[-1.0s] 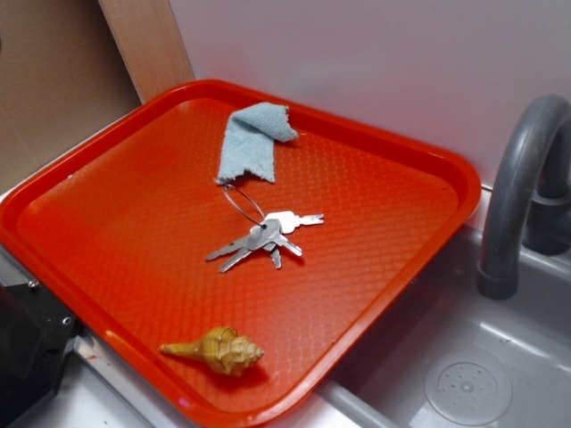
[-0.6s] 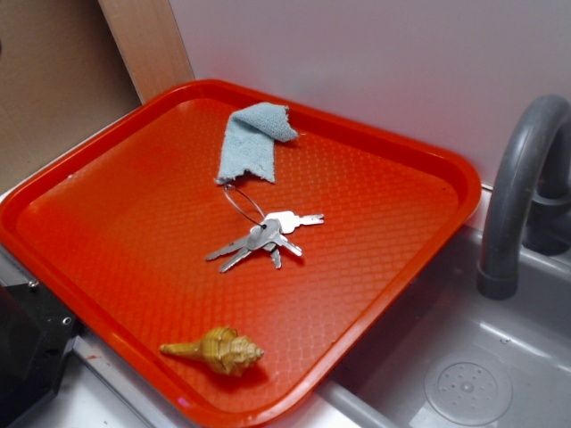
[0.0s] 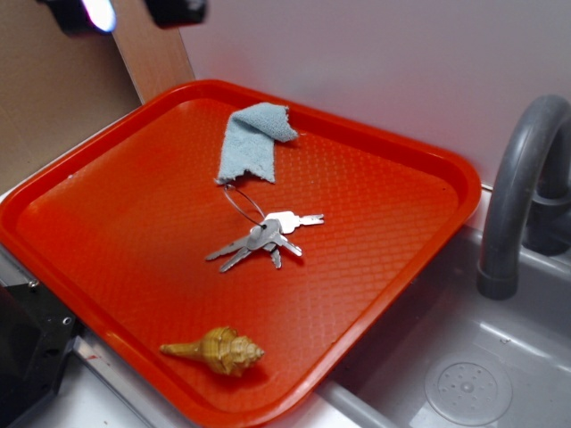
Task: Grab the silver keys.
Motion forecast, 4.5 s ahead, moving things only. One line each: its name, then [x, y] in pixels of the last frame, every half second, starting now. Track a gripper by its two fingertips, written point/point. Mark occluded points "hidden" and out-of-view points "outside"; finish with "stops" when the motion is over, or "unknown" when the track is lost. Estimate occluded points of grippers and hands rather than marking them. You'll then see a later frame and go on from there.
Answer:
silver keys on a wire ring: [264, 234] [264, 234] [264, 234] [264, 234] [264, 234] [264, 234] [257, 231] [213, 206] [61, 114] [46, 103]
robot's right gripper: [99, 34]/[169, 26] [177, 119]/[245, 90] [194, 186]/[264, 169] [189, 211]/[257, 205] [189, 187]/[256, 177] [202, 204]/[265, 195] [224, 209]/[252, 206] [212, 176]/[230, 179] [71, 72]/[76, 80] [38, 62]/[40, 71]

